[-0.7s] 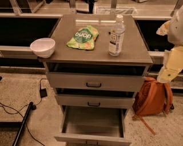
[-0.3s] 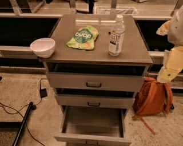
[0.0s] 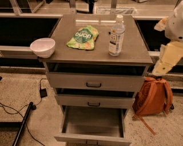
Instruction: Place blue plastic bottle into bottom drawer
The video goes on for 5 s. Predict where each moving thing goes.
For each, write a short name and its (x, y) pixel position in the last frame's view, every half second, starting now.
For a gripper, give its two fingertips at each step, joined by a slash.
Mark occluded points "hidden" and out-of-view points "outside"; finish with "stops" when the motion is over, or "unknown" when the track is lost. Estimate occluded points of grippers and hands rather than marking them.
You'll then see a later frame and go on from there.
clear plastic bottle with white cap: (117, 37) (117, 37) (117, 37) (117, 37) (117, 37) (117, 36) (121, 33) (128, 53) (128, 66) (123, 80) (122, 92)
white robot gripper with yellow fingers: (156, 74)/(155, 28) (148, 55)/(159, 16) (134, 42)/(151, 10) (119, 42)/(135, 19) (112, 40)/(122, 26) (111, 36)/(114, 29) (116, 36)/(120, 26) (124, 60)/(126, 44) (124, 73)/(126, 55) (119, 85)/(122, 71) (117, 97)/(120, 84)

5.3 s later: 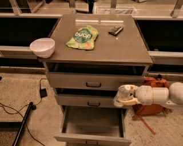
clear plastic bottle with white cap: (122, 97) (119, 98) (117, 104) (115, 114) (114, 118) (113, 120) (112, 123) (112, 125) (112, 125) (111, 127) (110, 127)
white robot gripper with yellow fingers: (118, 101)/(120, 88) (116, 102)/(118, 90) (114, 108)/(116, 97) (112, 117)/(114, 107) (111, 121)/(113, 112) (109, 124)/(111, 114) (108, 127)/(110, 117) (108, 129)/(110, 119) (108, 130)/(110, 118) (110, 136)/(113, 113) (117, 139)/(119, 114)

